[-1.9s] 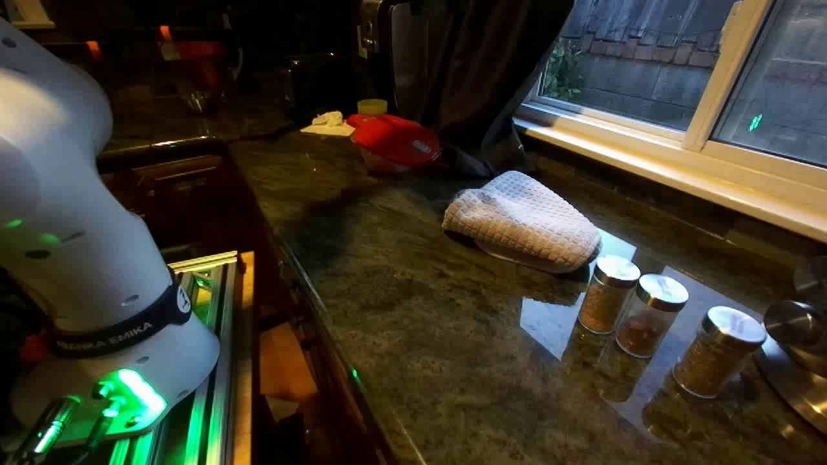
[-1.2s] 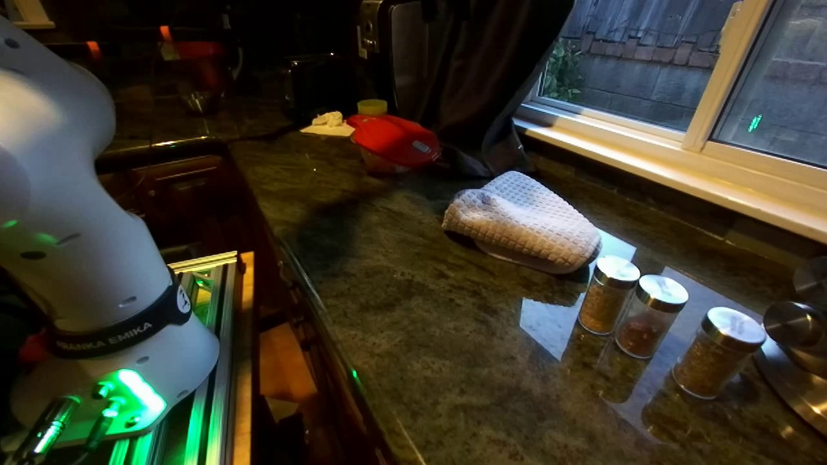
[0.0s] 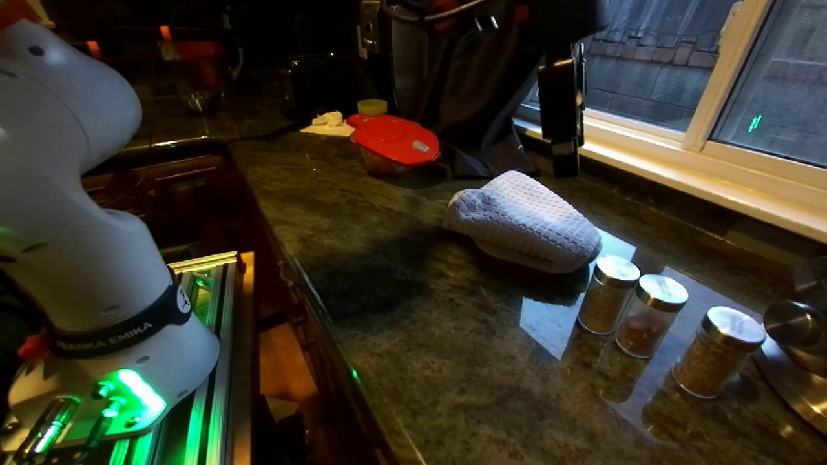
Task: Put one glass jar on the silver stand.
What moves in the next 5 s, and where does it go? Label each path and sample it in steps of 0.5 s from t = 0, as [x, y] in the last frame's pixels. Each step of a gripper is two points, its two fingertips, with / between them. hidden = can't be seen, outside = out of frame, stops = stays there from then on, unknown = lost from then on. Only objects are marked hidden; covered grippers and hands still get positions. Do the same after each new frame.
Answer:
glass spice jar with silver lid: [607, 294] [607, 294] [607, 294] [607, 294] [607, 294] [607, 294] [607, 295] [611, 277] [637, 219] [691, 122] [782, 68]
gripper: [569, 177]/[574, 150] [562, 207]/[573, 181] [563, 220]/[576, 193] [583, 257]/[595, 224] [601, 282]/[612, 245] [607, 291]/[618, 254] [611, 297]/[619, 272] [609, 288]/[615, 268] [634, 222]/[638, 203] [696, 115]/[691, 94] [788, 60]/[773, 36]

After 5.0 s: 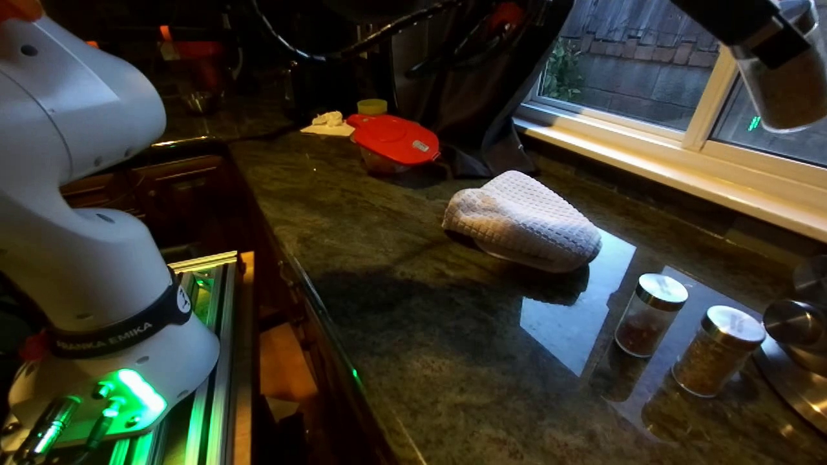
glass spice jar with silver lid: [782, 68] [795, 38] hidden hidden [817, 10] hidden hidden hidden hidden hidden hidden
gripper: [788, 60]/[773, 36] [817, 9]/outside outside outside outside outside outside outside outside outside outside

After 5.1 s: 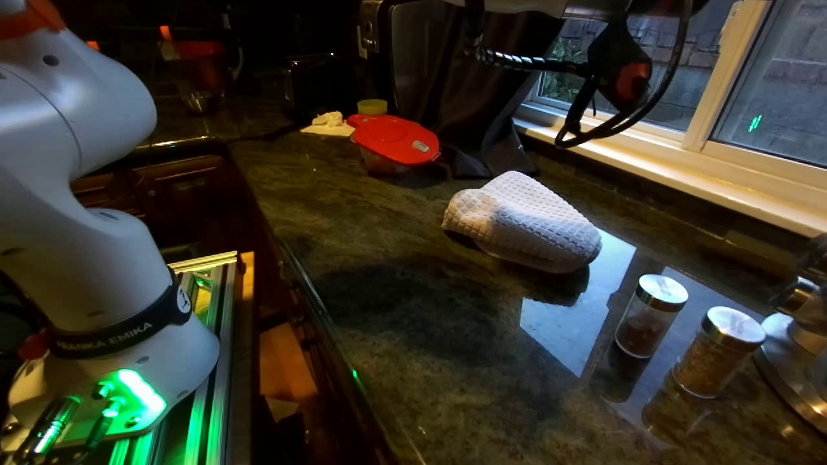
glass spice jar with silver lid: hidden hidden hidden hidden hidden [822, 23] [799, 36] [802, 44] [812, 38] [819, 38] [822, 39]
gripper: outside outside outside outside outside outside [804, 10]/[782, 18] [805, 26]/[786, 33] outside/[819, 21] outside outside

